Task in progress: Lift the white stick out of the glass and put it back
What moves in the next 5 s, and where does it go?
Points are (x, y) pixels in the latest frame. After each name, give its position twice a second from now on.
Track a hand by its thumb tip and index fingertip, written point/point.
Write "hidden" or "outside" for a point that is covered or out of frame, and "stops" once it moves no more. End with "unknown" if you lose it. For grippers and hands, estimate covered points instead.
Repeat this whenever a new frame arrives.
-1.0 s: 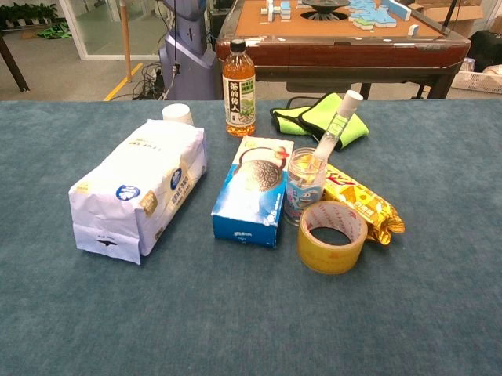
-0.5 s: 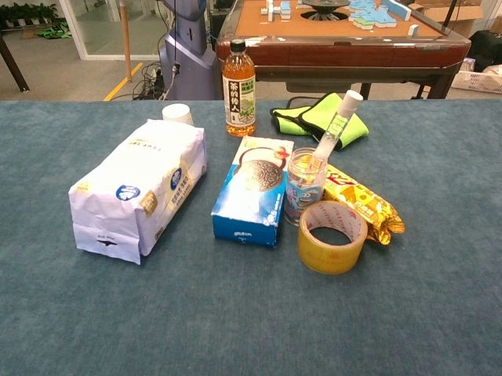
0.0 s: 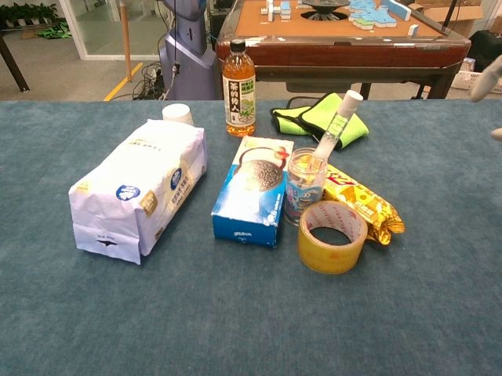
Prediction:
clear test tube with white stopper: (325, 151) (325, 151) (325, 151) (325, 151) (325, 151) (325, 151) (326, 143) (326, 112) (349, 68) (401, 62) (410, 72)
right robot hand: (492, 134)/(473, 99) (379, 146)/(366, 119) (344, 150)/(332, 133) (326, 153)/(319, 137) (322, 156)/(317, 142) (321, 156)/(316, 145) (322, 150)/(319, 141) (325, 120)/(322, 111) (350, 69)/(344, 62) (401, 65)/(396, 56) (408, 80)/(402, 71)

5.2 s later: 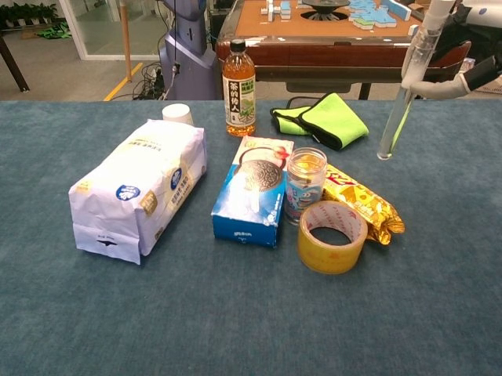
clear test tube with white stopper: (414, 77) (411, 80) (409, 78) (416, 75) (407, 69) (368, 64) (341, 74) (332, 96) (328, 126) (324, 151) (323, 153)
right robot hand: (411, 86)/(405, 77) (409, 85)/(402, 77) (409, 81)/(402, 74) (415, 80)/(408, 71) (407, 73)/(400, 65) (369, 66)/(362, 59) (341, 78)/(335, 70) (329, 104)/(325, 95) (328, 133)/(322, 121) (344, 142)/(325, 99) (452, 126)/(433, 58)

